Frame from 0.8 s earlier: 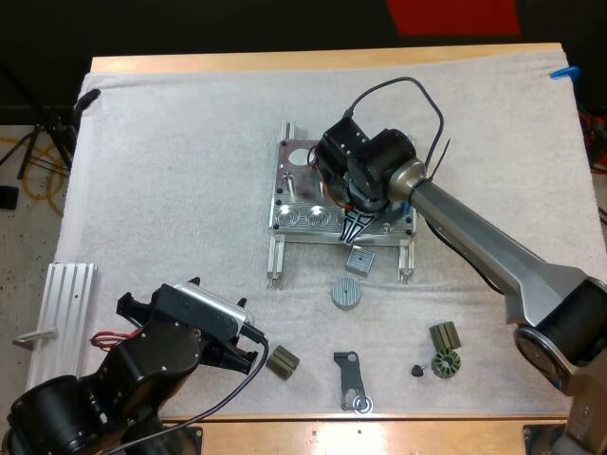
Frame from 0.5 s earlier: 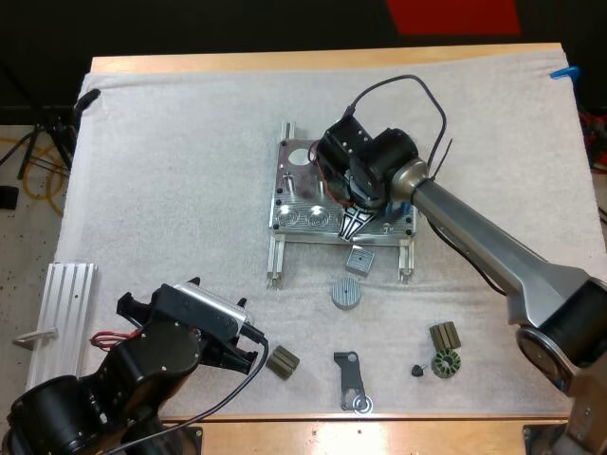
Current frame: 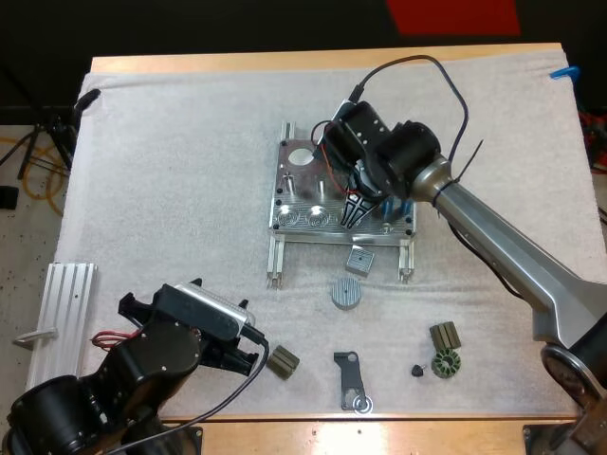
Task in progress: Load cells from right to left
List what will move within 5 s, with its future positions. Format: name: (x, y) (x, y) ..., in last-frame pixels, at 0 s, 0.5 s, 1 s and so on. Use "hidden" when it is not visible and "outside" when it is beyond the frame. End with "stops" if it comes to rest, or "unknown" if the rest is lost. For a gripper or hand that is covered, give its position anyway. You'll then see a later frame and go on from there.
robot's left gripper: (218, 301) (220, 303) (220, 303) (220, 303) (220, 303) (220, 303) (220, 302) (217, 299) (232, 280) (238, 263) (187, 234)
robot's right gripper: (368, 180) (368, 183) (370, 185) (370, 181) (375, 179) (375, 178) (381, 176) (392, 173) (440, 162) (502, 146) (566, 211)

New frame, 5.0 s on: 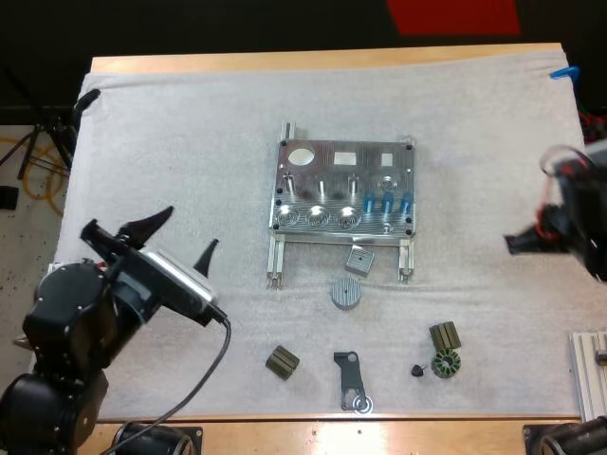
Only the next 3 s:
robot's left gripper: (187, 234) (146, 233) (109, 295) (102, 344) (126, 341) (140, 338) (141, 338)
robot's right gripper: (566, 211) outside outside outside outside (579, 325) (566, 325)

